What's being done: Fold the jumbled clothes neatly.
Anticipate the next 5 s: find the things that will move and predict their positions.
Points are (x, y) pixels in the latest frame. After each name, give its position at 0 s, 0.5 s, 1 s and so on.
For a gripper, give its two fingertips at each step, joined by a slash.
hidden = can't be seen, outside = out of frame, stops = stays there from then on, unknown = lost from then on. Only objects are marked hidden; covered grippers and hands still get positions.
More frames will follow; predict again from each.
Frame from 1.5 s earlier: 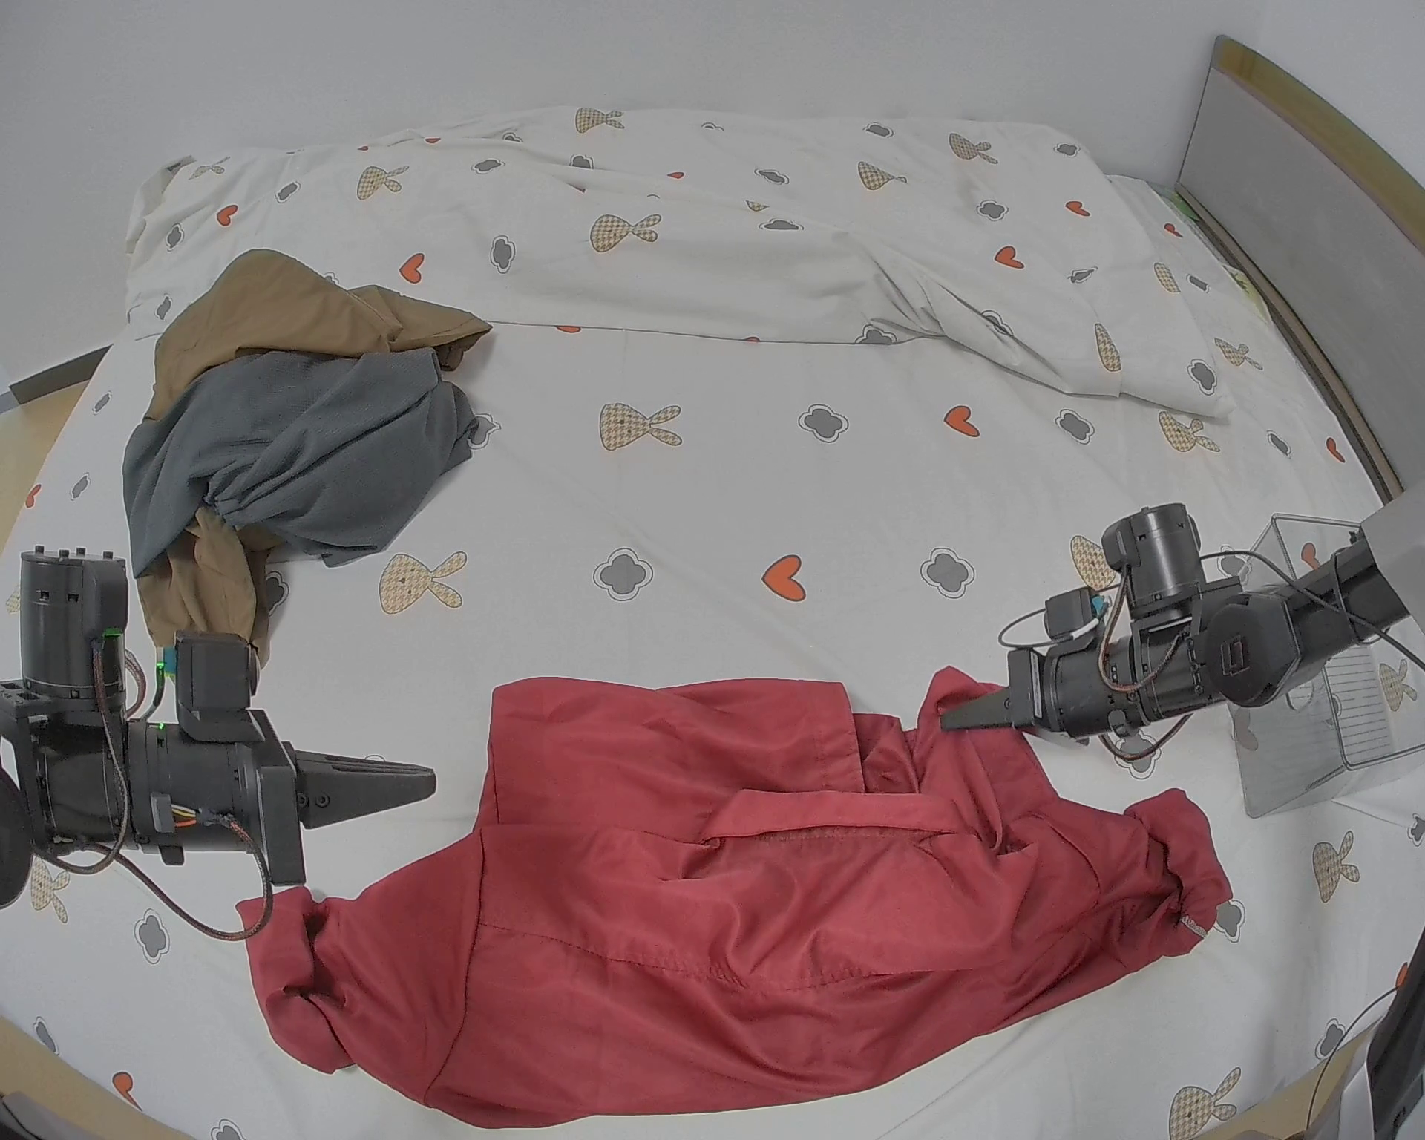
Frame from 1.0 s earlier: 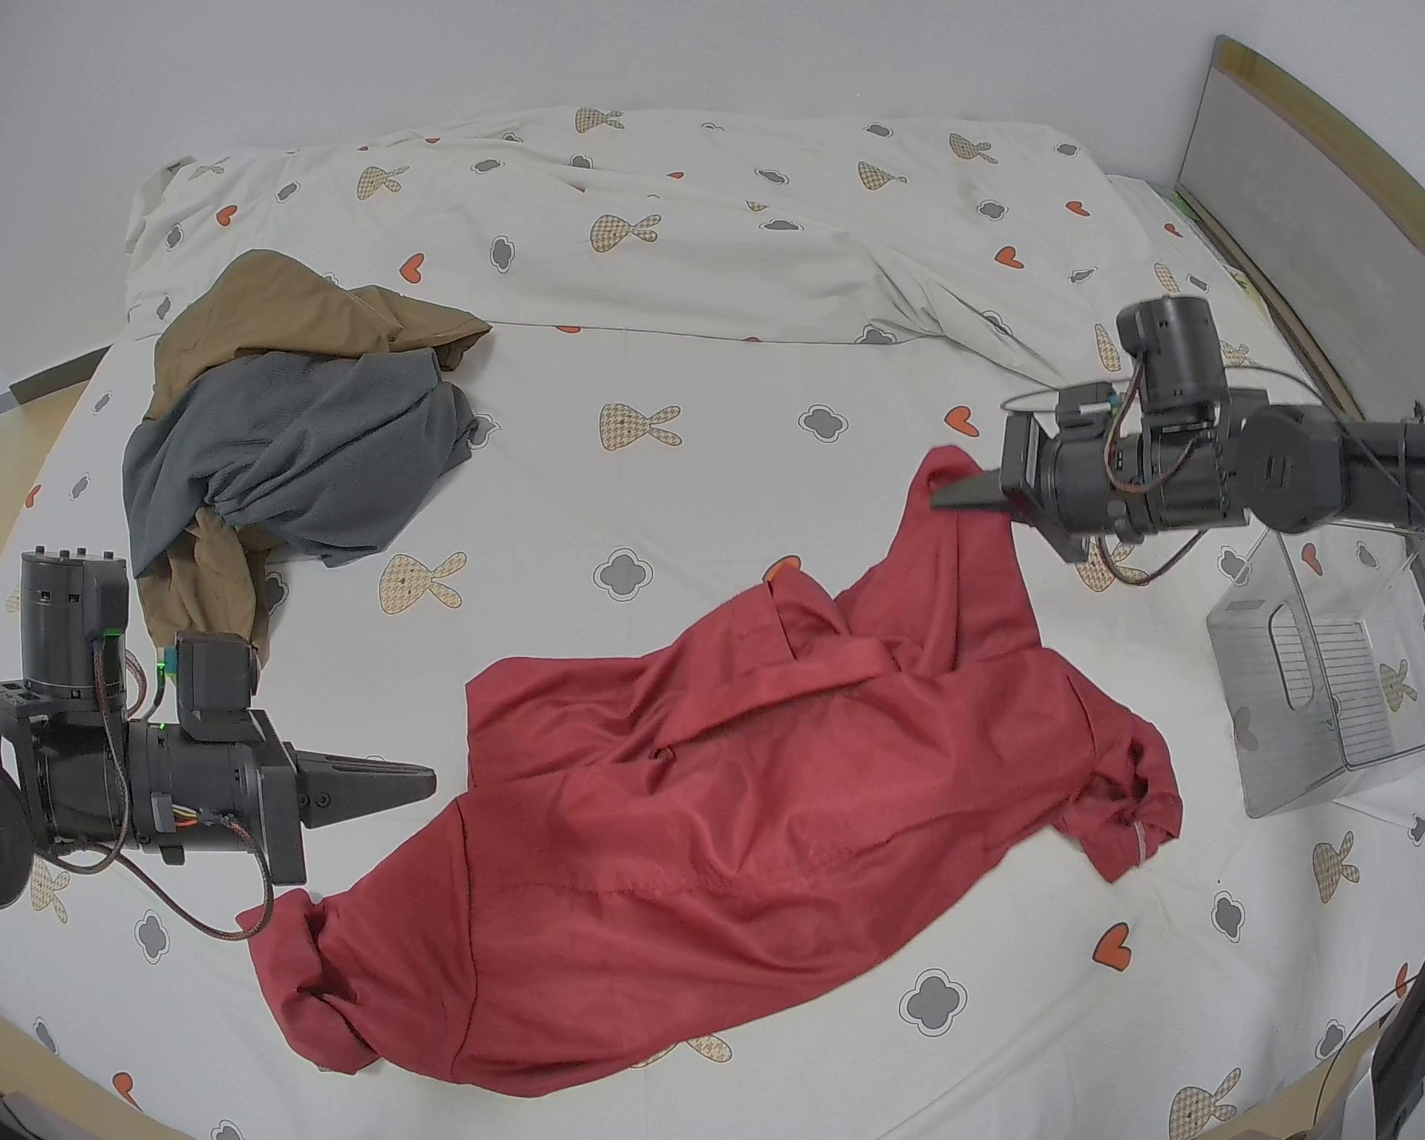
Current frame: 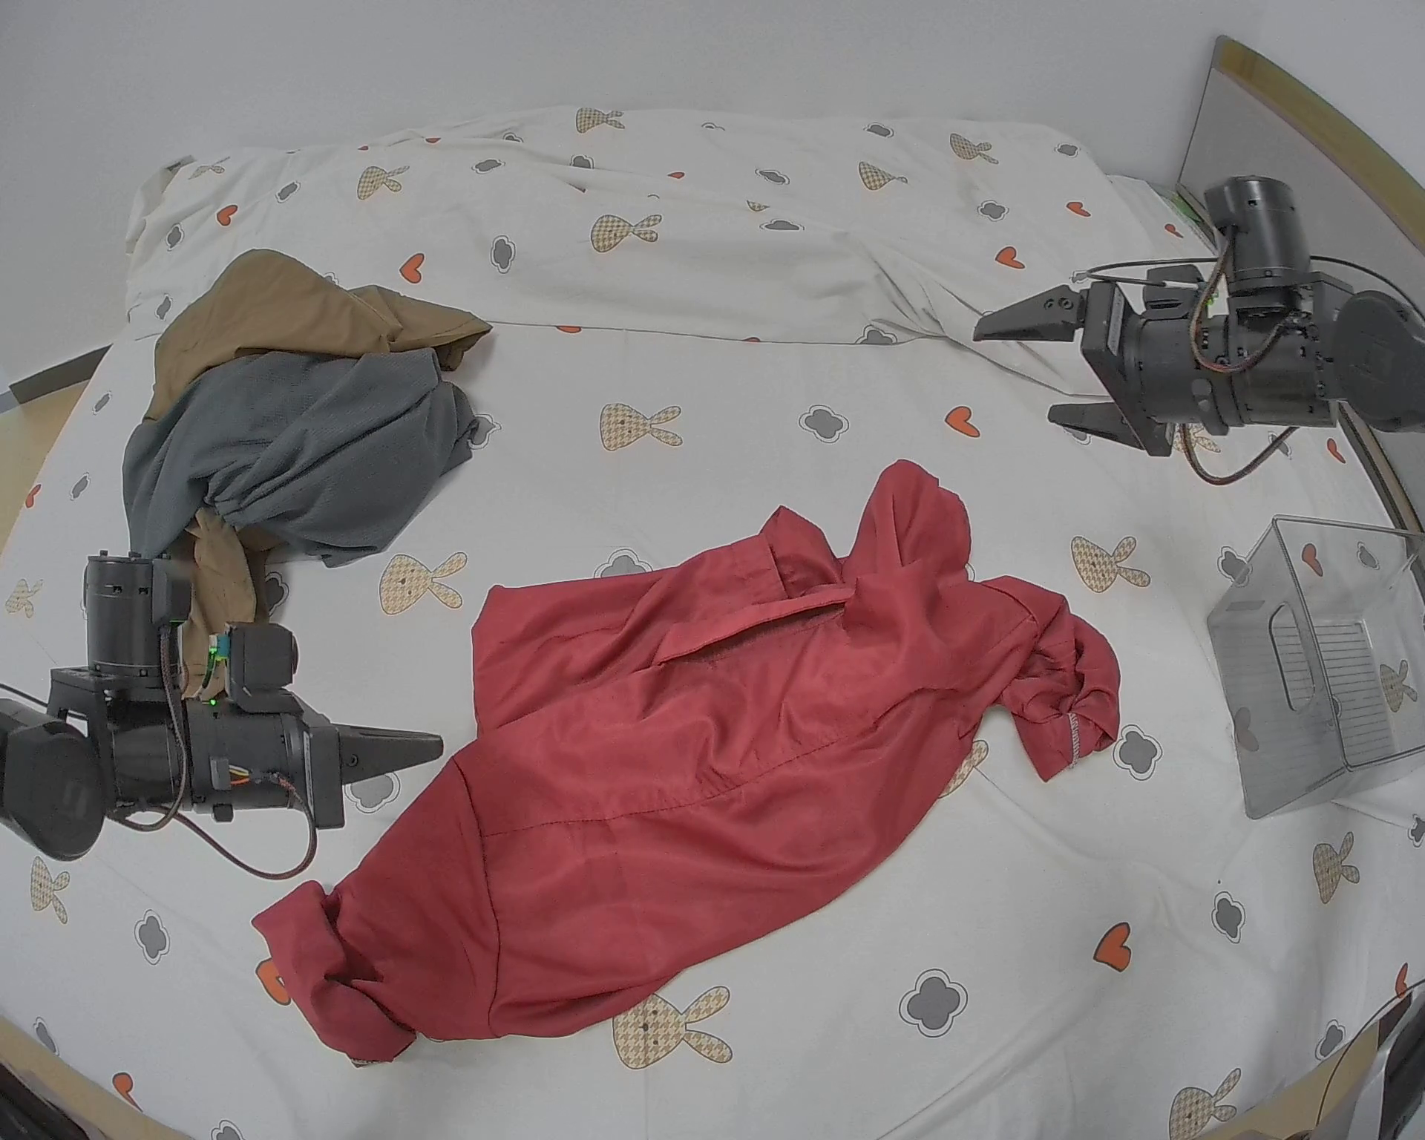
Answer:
red button-up shirt: (695, 762) (695, 762) (695, 762) (695, 762) (695, 762) (680, 758) (653, 757) (632, 762) (628, 764) (628, 764) (642, 762)
robot's left gripper: (441, 738)/(443, 739) (474, 696)/(476, 695) (472, 694)/(485, 683) (472, 698)/(506, 674) (538, 686)/(560, 673) (456, 673)/(457, 672) (361, 713)/(363, 712) (301, 731)/(303, 730) (301, 735)/(303, 734) stops
robot's right gripper: (983, 328)/(1057, 414) (1145, 486)/(1197, 572) (1237, 522)/(1260, 600) (1240, 534)/(1260, 609) (1236, 539)/(1254, 614) (1078, 666)/(1141, 702) (761, 774)/(913, 736) (644, 844)/(785, 790) (601, 915)/(729, 840) (599, 889)/(697, 835) (710, 848)/(718, 845)

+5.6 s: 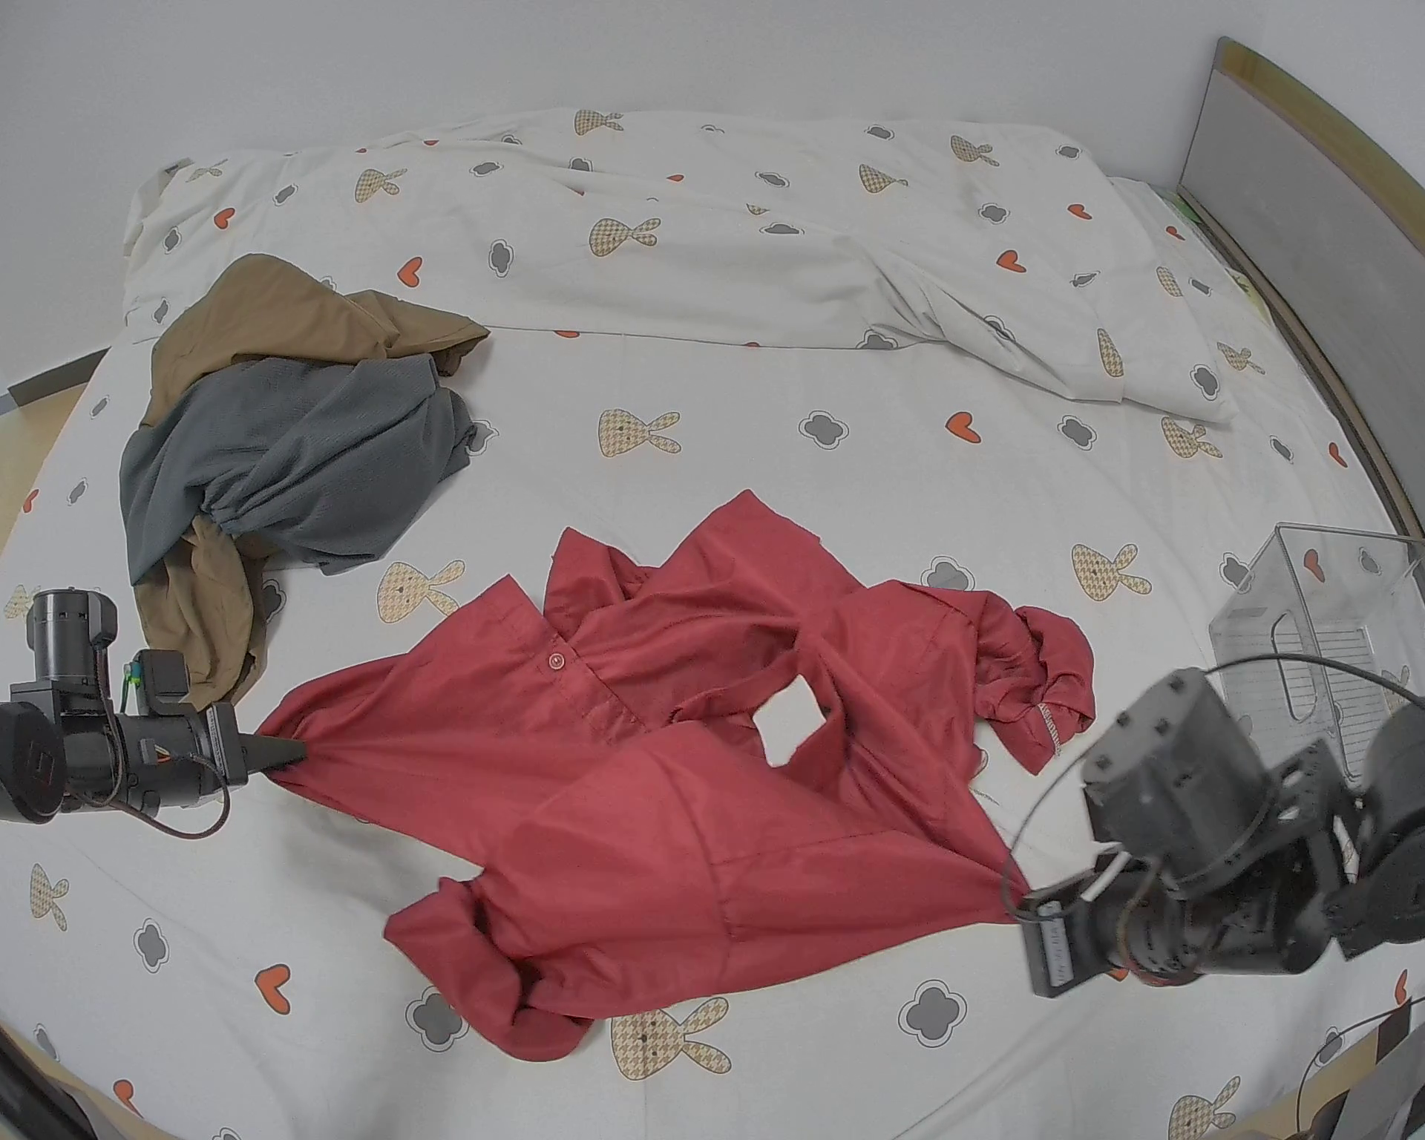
red button-up shirt: (692, 775) (713, 786) (721, 788) (721, 788) (721, 788) (726, 795) (747, 813) (767, 831) (784, 846) stops
robot's left gripper: (302, 745)/(305, 743) (250, 804)/(253, 803) (212, 827)/(276, 803) (276, 756)/(332, 734) (410, 775)/(460, 749) (432, 804)/(483, 775) (410, 828)/(485, 806) (423, 828)/(505, 812) (411, 783)/(493, 766) (386, 686)/(465, 648) (371, 664)/(449, 623)
robot's right gripper: (1027, 898)/(1034, 894) (1186, 896)/(1209, 890) (1104, 806)/(1219, 790) (780, 740)/(931, 713) (666, 863)/(783, 823) (770, 860)/(780, 857) (980, 939)/(989, 934) (1108, 1064)/(1116, 1057) (1051, 1018)/(1154, 926) (918, 908)/(1043, 833) (890, 932)/(1011, 864)

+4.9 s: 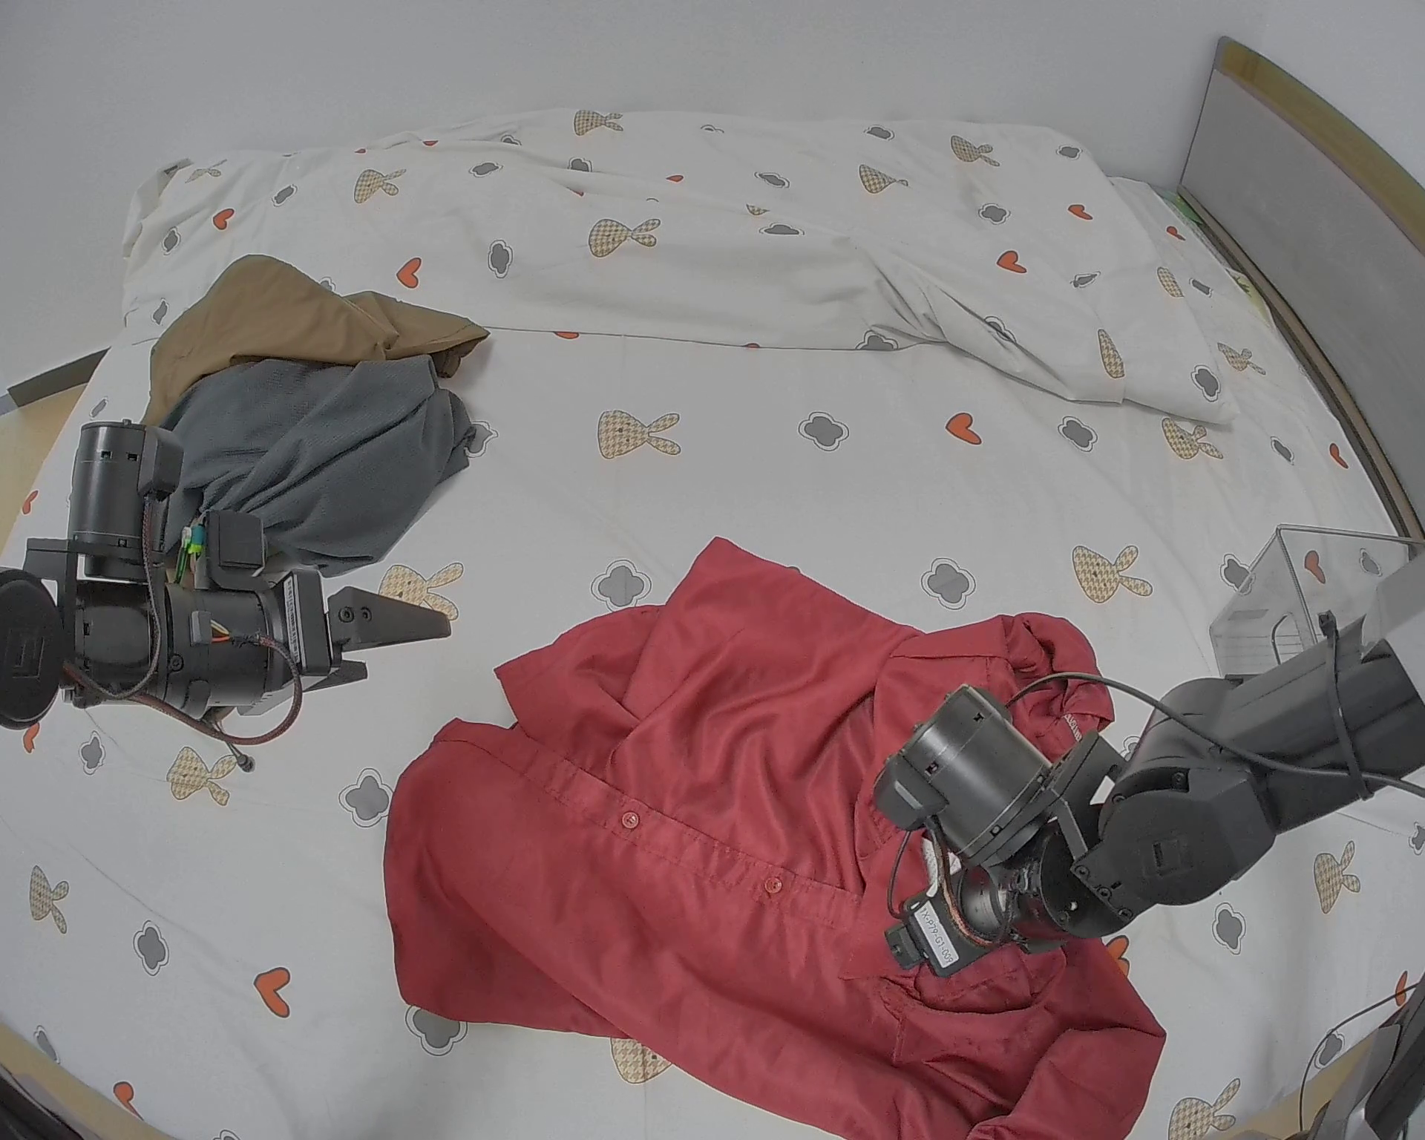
red button-up shirt: (784, 846) (784, 846) (787, 846) (830, 849) (857, 851) (857, 851) (841, 834) (814, 806) (781, 778) (723, 750) (688, 734)
robot's left gripper: (370, 663)/(448, 622) (377, 670)/(455, 630) (387, 683)/(467, 646) (433, 688)/(507, 651) (499, 632)/(567, 620) (594, 655)/(643, 644) (650, 659)/(693, 654) (591, 616)/(593, 615) (422, 528)/(424, 527) (347, 514)/(348, 512) (342, 572)/(376, 553)
robot's right gripper: (897, 927)/(1018, 858) (897, 925)/(966, 892) (1013, 842)/(1022, 840) (1256, 803)/(1262, 802) (1299, 867)/(1305, 867) (1298, 871)/(1304, 870) (1277, 859)/(1283, 858) (1272, 850)/(1279, 849) (1201, 702)/(1208, 704) (1113, 547)/(1120, 549) (1055, 562)/(1151, 592)

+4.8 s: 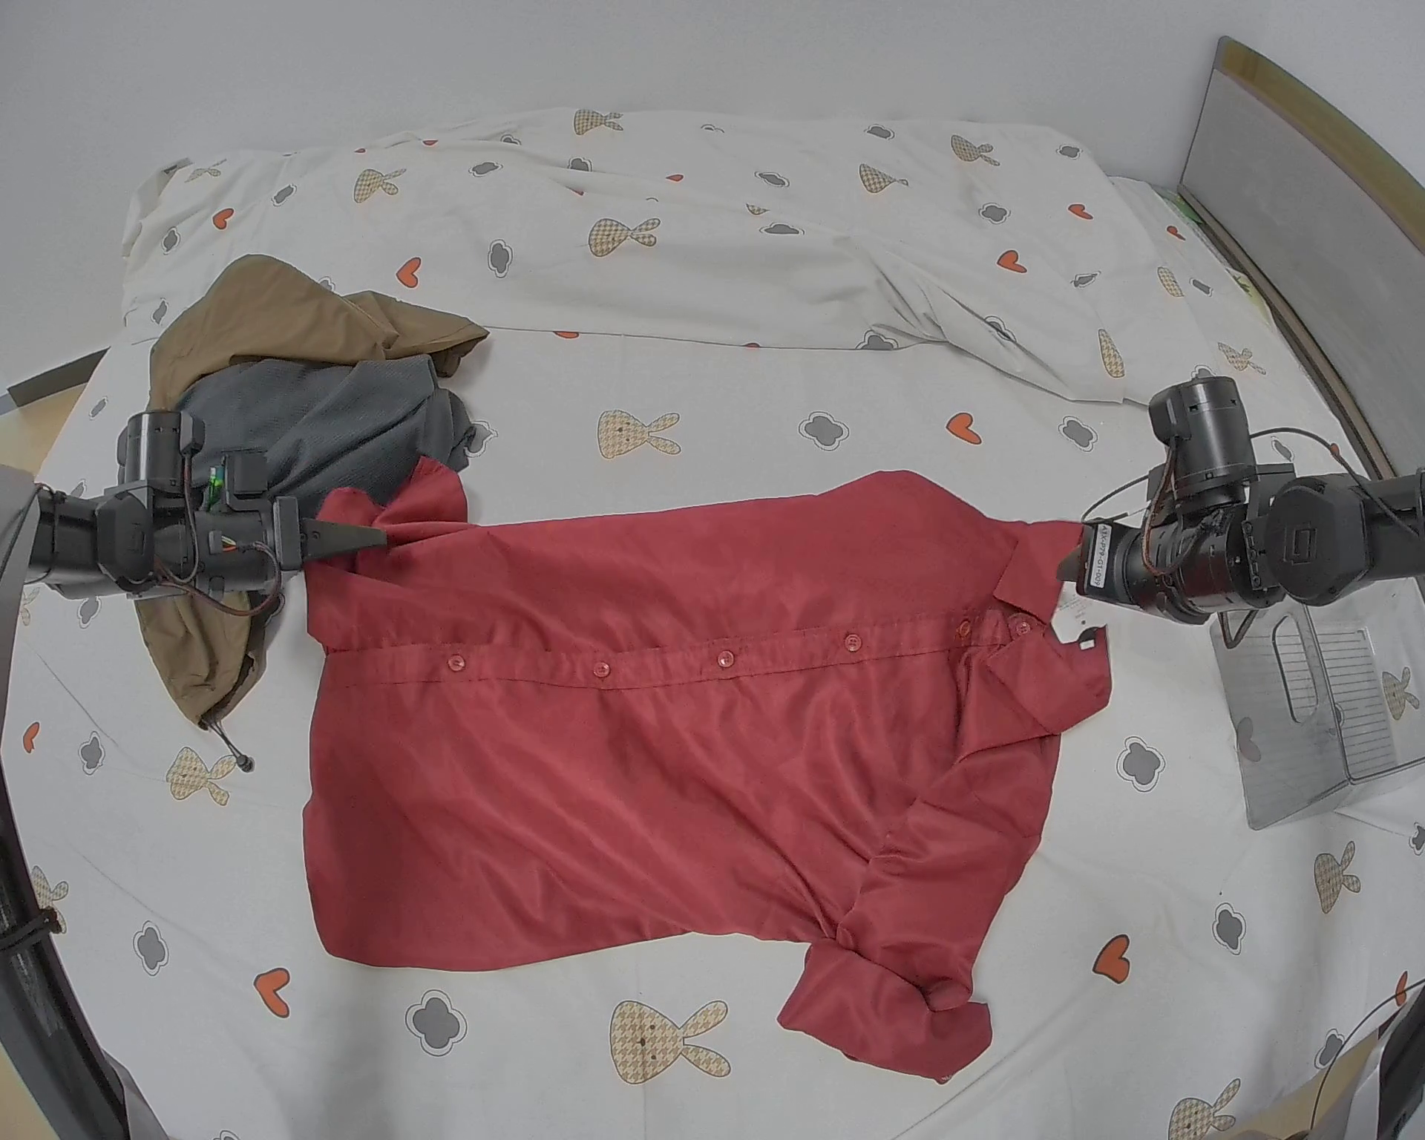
red button-up shirt: (688, 733) (688, 737) (688, 737) (688, 737) (688, 737) (688, 737) (688, 737) (688, 737) (686, 739) (714, 752) (720, 771)
robot's left gripper: (369, 546)/(383, 536) (270, 577)/(312, 564) (254, 684)/(333, 704) (318, 813)/(397, 846) (292, 881)/(338, 898) (301, 928)/(344, 939) (327, 917)/(370, 936) (391, 911)/(434, 939) (414, 930)/(416, 932) (362, 890)/(364, 890) (308, 894)/(311, 894)
robot's right gripper: (1066, 566)/(1128, 583) (1079, 578)/(1176, 608) (1053, 742)/(1166, 714) (1001, 888)/(1105, 854) (1065, 812)/(1118, 813) (992, 791)/(1045, 810) (988, 788)/(1030, 806) (978, 792)/(1015, 815) (1000, 807)/(1002, 808) (1095, 776)/(1096, 778) (1131, 868)/(1132, 870)

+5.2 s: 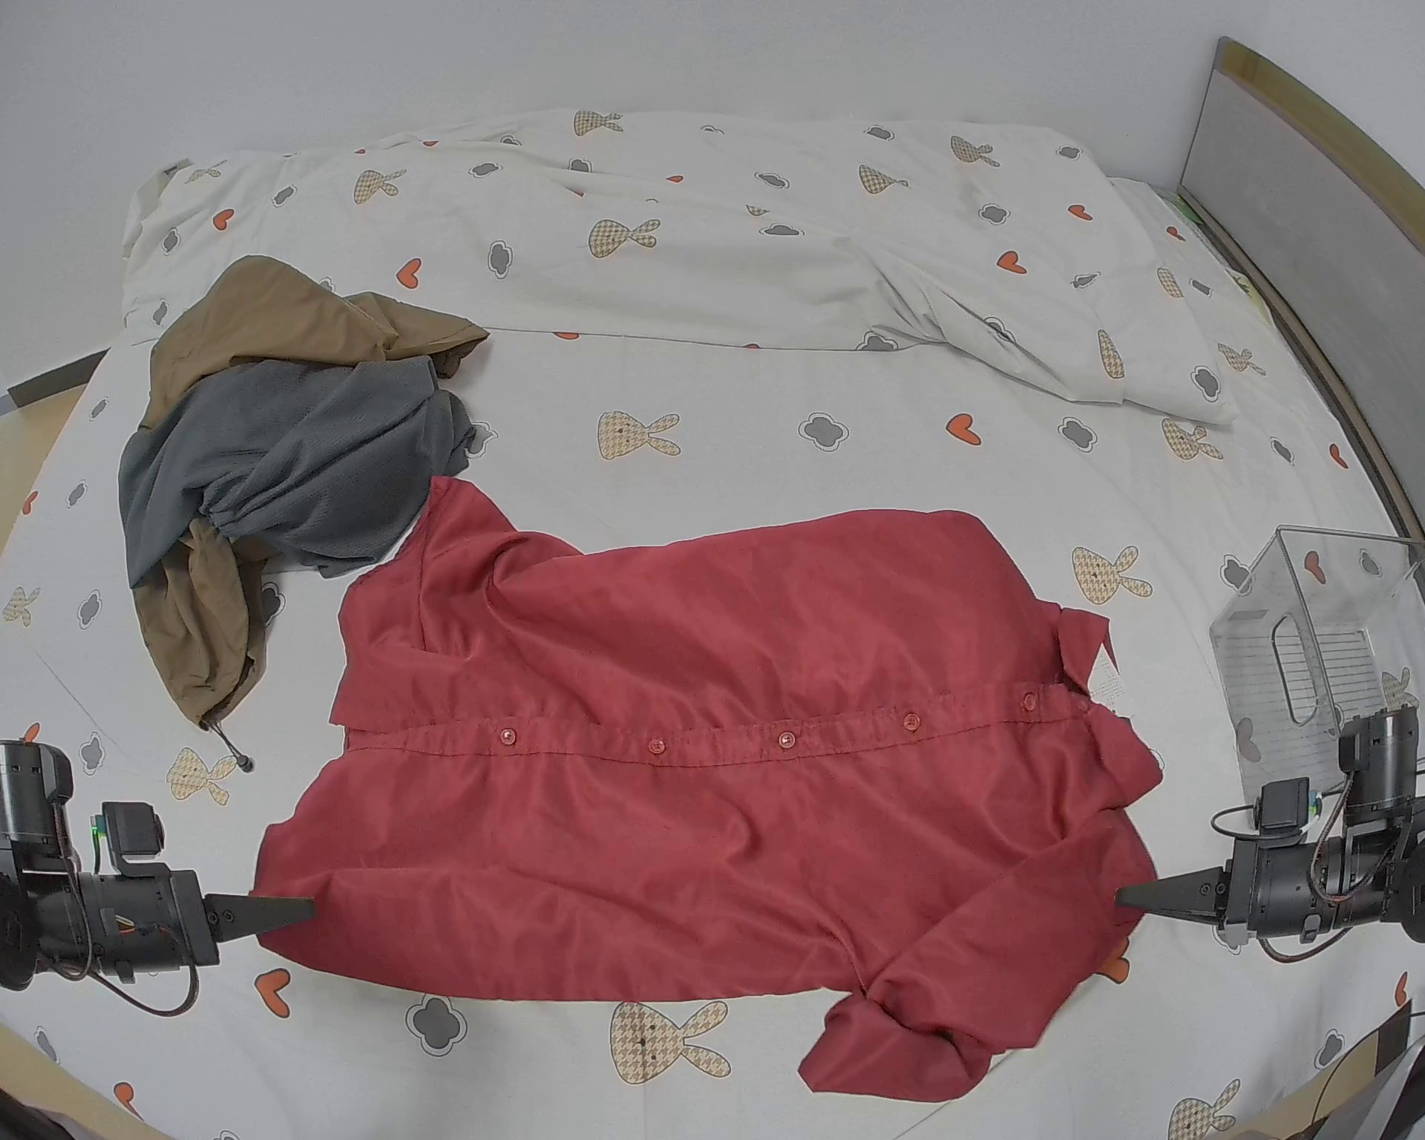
robot's left gripper: (304, 900)/(312, 898) (286, 893)/(323, 881) (235, 761)/(276, 725) (340, 755)/(389, 736) (442, 829)/(474, 829) (447, 867)/(477, 861) stops
robot's right gripper: (1121, 895)/(1127, 901) (1109, 885)/(1136, 908) (1011, 832)/(1093, 847) (1053, 686)/(1130, 726) (1095, 661)/(1145, 708) (1055, 655)/(1104, 697) (1045, 666)/(1062, 696) (1115, 618)/(1117, 623) (1160, 609)/(1161, 614) (1161, 566)/(1187, 621) (999, 715)/(1054, 740)

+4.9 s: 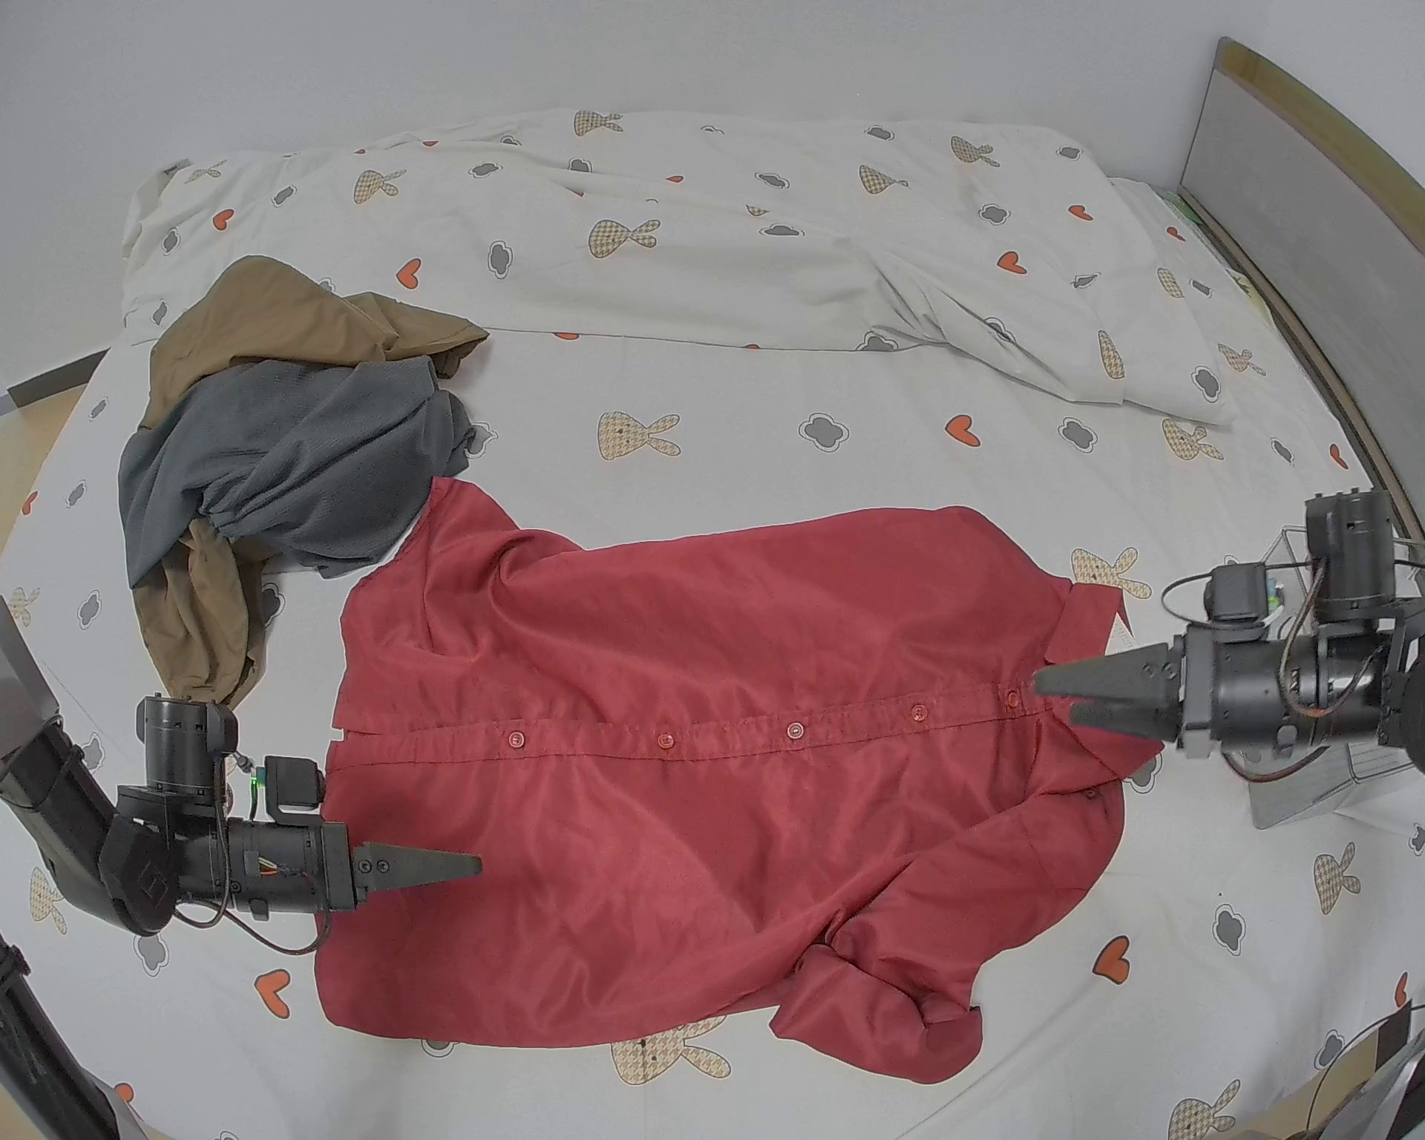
robot's right gripper: (1042, 678)/(1078, 713) (929, 863)/(1038, 835) (961, 1051)/(1068, 987) (1034, 1039)/(1136, 977) (978, 1102)/(1077, 1030) (896, 825)/(1004, 799) (924, 829)/(1034, 801) (991, 1106)/(1090, 1005) (895, 1099)/(1000, 1013) (913, 1043)/(925, 1034) (1015, 1087)/(1027, 1077)

